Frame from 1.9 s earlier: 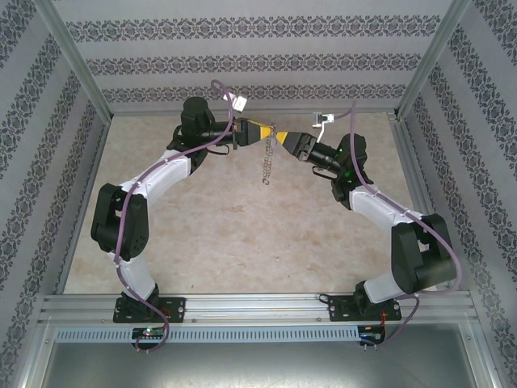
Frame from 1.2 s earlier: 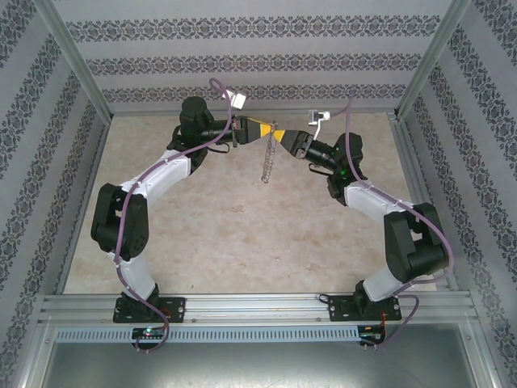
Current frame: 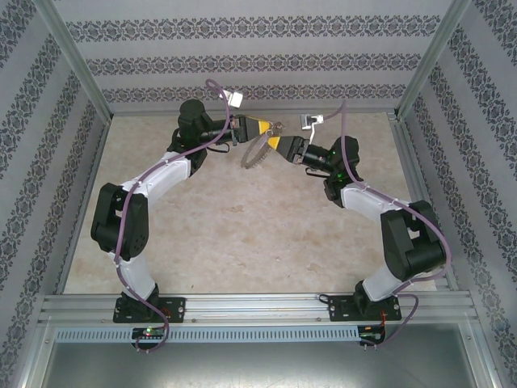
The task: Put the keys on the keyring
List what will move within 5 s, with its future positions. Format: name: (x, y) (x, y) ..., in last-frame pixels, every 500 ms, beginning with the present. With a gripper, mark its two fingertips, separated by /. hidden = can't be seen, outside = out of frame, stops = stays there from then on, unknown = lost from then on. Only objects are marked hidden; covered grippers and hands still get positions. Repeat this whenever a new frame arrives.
large metal keyring with small rings: (262, 145) (262, 149) (262, 153) (261, 153) (261, 153) (260, 153) (262, 155) (260, 160) (262, 165) stops
key with lilac tag: (271, 137) (268, 139) (266, 141) (266, 141) (265, 140) (265, 140) (266, 142) (268, 150) stops
robot's left gripper: (268, 125)/(268, 125) (266, 120)/(266, 120) (261, 128)/(261, 128) (260, 126)/(260, 126) (260, 127)/(260, 126) (261, 128)/(261, 128) (260, 129)/(261, 128) (252, 118)/(255, 118) (255, 136)/(257, 136) (259, 140)/(260, 139) (265, 141)/(266, 141)
robot's right gripper: (269, 140)/(269, 141) (297, 129)/(298, 131) (279, 118)/(280, 122) (267, 125)/(268, 128) (266, 125)/(266, 127) (264, 127)/(264, 129) (264, 129)/(265, 129) (268, 138)/(268, 138) stops

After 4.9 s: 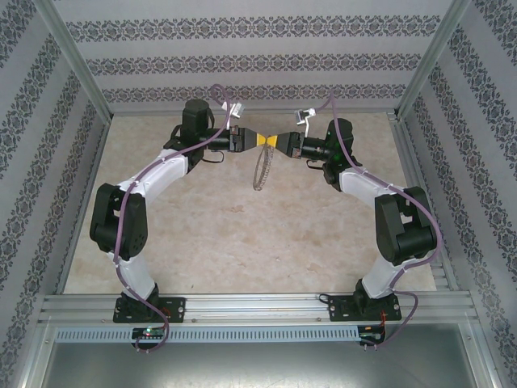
large metal keyring with small rings: (263, 163) (260, 163) (264, 164) (265, 163) (263, 163) (262, 163) (265, 162) (270, 161) (275, 160) (269, 159) (270, 159)

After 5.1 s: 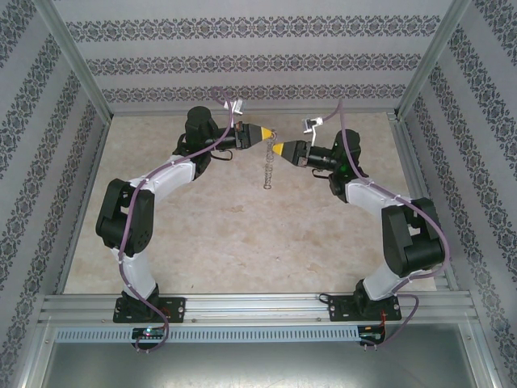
large metal keyring with small rings: (270, 159) (269, 158) (270, 158) (270, 157) (270, 156) (270, 156) (270, 156) (270, 157) (269, 156) (272, 160) (271, 171)
key with lilac tag: (275, 145) (275, 146) (275, 143) (274, 143) (273, 144) (273, 143) (273, 143) (273, 143) (273, 145) (279, 152) (275, 157)
robot's right gripper: (273, 148)/(273, 148) (279, 155)/(279, 156) (286, 138)/(287, 140) (277, 135)/(277, 136) (273, 139)/(273, 139) (286, 139)/(286, 141) (277, 129)/(277, 131) (273, 132)/(273, 133) (274, 134)/(274, 135) (279, 140)/(279, 140) (277, 144)/(277, 144)

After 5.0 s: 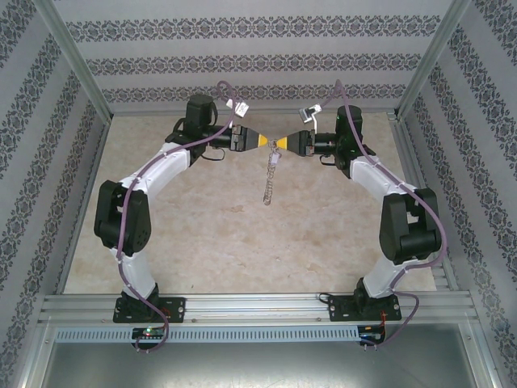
large metal keyring with small rings: (271, 171) (268, 170) (266, 169) (264, 168) (271, 165) (268, 167) (269, 167) (270, 167) (271, 162) (264, 165) (266, 162)
robot's right gripper: (278, 144)/(278, 144) (275, 146)/(275, 146) (275, 146)/(275, 146) (275, 146)/(275, 146) (274, 147)/(274, 147) (274, 147)/(274, 147) (274, 146)/(274, 146) (276, 146)/(277, 146) (278, 150)/(278, 150) (269, 155)/(269, 155) (280, 156)/(280, 157)

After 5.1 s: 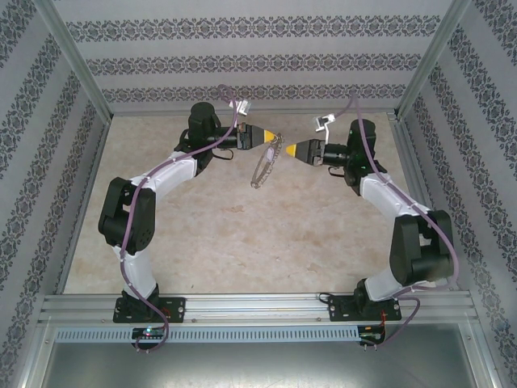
large metal keyring with small rings: (267, 161) (267, 152) (267, 149) (266, 151) (266, 155) (267, 157) (268, 160) (268, 158) (267, 159) (276, 160) (275, 164)
key with lilac tag: (270, 152) (270, 142) (270, 137) (269, 140) (269, 143) (269, 144) (269, 145) (271, 145) (274, 143) (281, 148) (279, 152)
robot's left gripper: (273, 137)/(273, 137) (269, 128)/(269, 128) (267, 122)/(267, 121) (267, 122)/(267, 122) (266, 130)/(266, 130) (266, 127)/(266, 127) (269, 129)/(269, 129) (272, 129)/(272, 129) (273, 126)/(273, 127) (265, 123)/(269, 129) (266, 139)/(268, 143)
robot's right gripper: (286, 150)/(287, 151) (292, 134)/(294, 138) (285, 127)/(284, 130) (278, 121)/(277, 123) (295, 115)/(295, 117) (286, 130)/(287, 129) (273, 133)/(275, 133) (273, 132)/(273, 131) (275, 130)/(275, 129) (282, 134)/(282, 134) (277, 144)/(277, 144)

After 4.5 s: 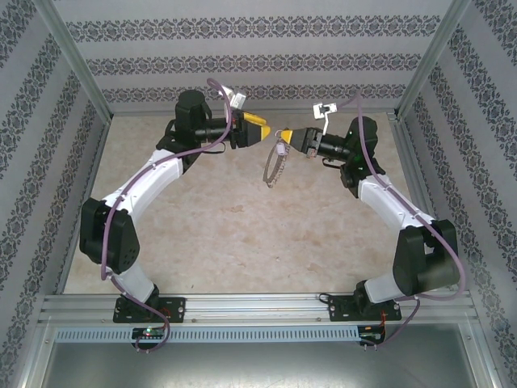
large metal keyring with small rings: (276, 160) (275, 164) (274, 167) (271, 170) (268, 171) (273, 169) (276, 169) (274, 169) (270, 168) (267, 169) (263, 170)
key with lilac tag: (281, 148) (279, 152) (276, 157) (274, 160) (275, 161) (277, 159) (277, 158) (277, 157) (275, 158) (272, 159) (269, 161)
robot's left gripper: (265, 123)/(269, 130) (266, 139)/(268, 144) (267, 145)/(269, 149) (269, 146)/(270, 149) (272, 147)/(272, 147) (274, 144)/(274, 144) stops
robot's right gripper: (282, 134)/(282, 134) (277, 144)/(277, 144) (274, 147)/(274, 147) (274, 147)/(274, 147) (274, 148)/(274, 148) (278, 147)/(280, 145) (281, 154)/(283, 152) (284, 152)/(287, 150) (277, 156)/(278, 155) (270, 160)/(270, 160) (273, 163)/(274, 162)

